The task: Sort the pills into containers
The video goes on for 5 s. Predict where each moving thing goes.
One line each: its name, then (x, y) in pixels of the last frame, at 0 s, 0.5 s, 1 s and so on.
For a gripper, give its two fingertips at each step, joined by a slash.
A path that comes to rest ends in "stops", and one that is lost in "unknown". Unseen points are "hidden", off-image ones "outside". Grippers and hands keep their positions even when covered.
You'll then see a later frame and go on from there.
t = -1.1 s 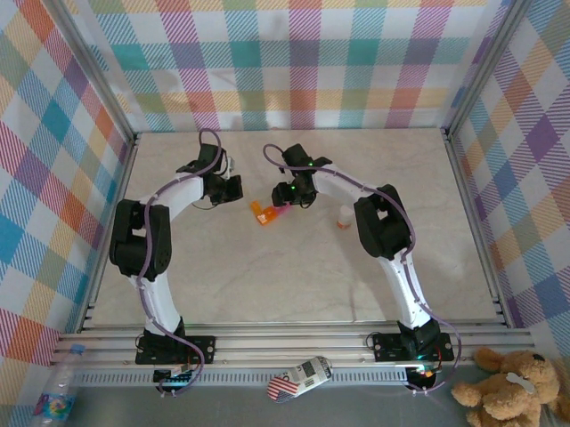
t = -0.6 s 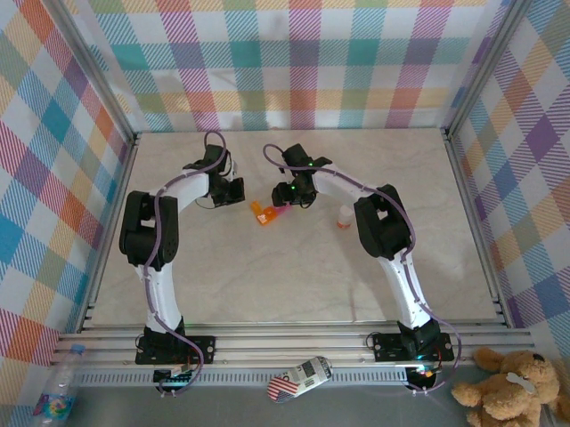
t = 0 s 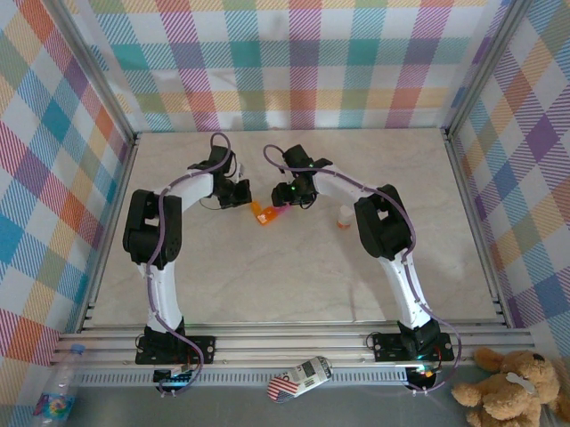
robot's left gripper: (250, 202)/(250, 202) (259, 201)/(259, 201) (259, 208)/(259, 208) (265, 214)/(265, 214) (266, 218)/(266, 218) (266, 220)/(266, 220) (266, 220)/(267, 220) (262, 198)/(273, 196) (228, 161)/(258, 159) (187, 172)/(221, 169) (168, 204)/(200, 199)
robot's right gripper: (277, 204)/(291, 202) (277, 204)/(291, 202) (277, 204)/(291, 202) (277, 204)/(291, 202) (277, 204)/(291, 202) (277, 204)/(291, 202) (277, 204)/(291, 202) (277, 204)/(292, 203) (287, 169)/(310, 170) (354, 156)/(384, 164) (396, 180)/(427, 192)

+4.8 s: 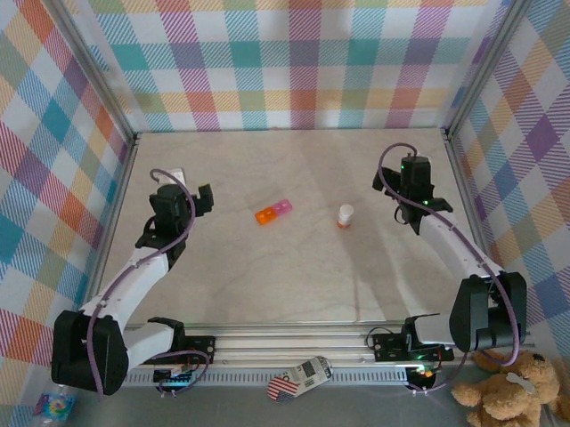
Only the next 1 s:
robot's left gripper: (167, 192)/(201, 186) (172, 217)/(203, 212) (179, 215)/(208, 211)
robot's right gripper: (385, 175)/(415, 185) (398, 193)/(428, 205) (391, 190)/(422, 196)

